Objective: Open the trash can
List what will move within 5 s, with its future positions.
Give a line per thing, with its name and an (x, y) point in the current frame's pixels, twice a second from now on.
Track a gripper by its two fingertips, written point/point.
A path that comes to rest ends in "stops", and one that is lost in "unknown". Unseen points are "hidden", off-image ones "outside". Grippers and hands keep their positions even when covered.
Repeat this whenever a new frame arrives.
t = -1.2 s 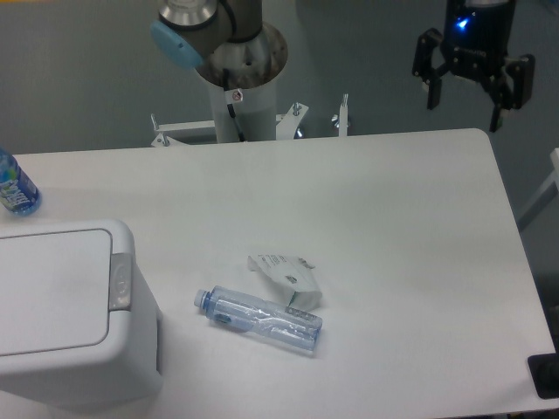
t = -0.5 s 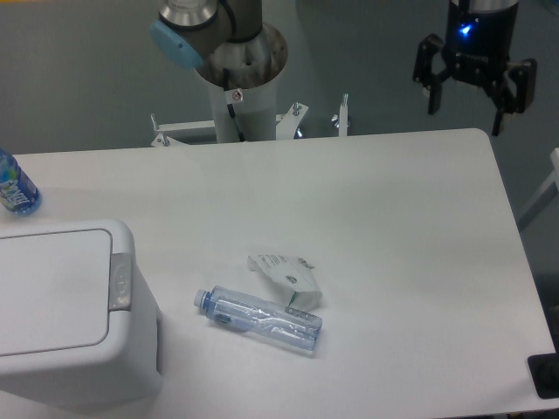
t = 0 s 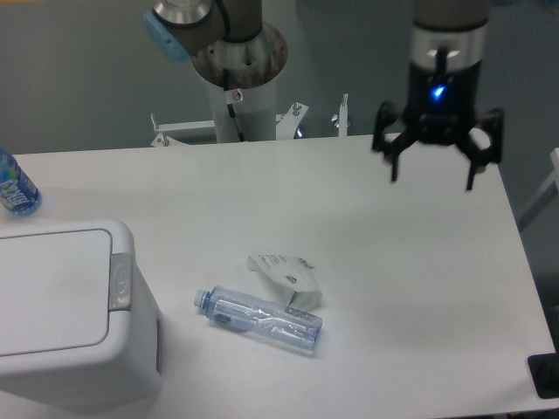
gripper: (470, 193)/(400, 186) (367, 251)/(298, 247) (271, 288)/(201, 280) (221, 306)/(149, 296) (197, 306)/(126, 296) (192, 308)/(121, 297) (189, 310)/(119, 299) (189, 311)/(119, 300) (190, 312)/(120, 301) (191, 316)/(114, 303) (344, 281)/(263, 279)

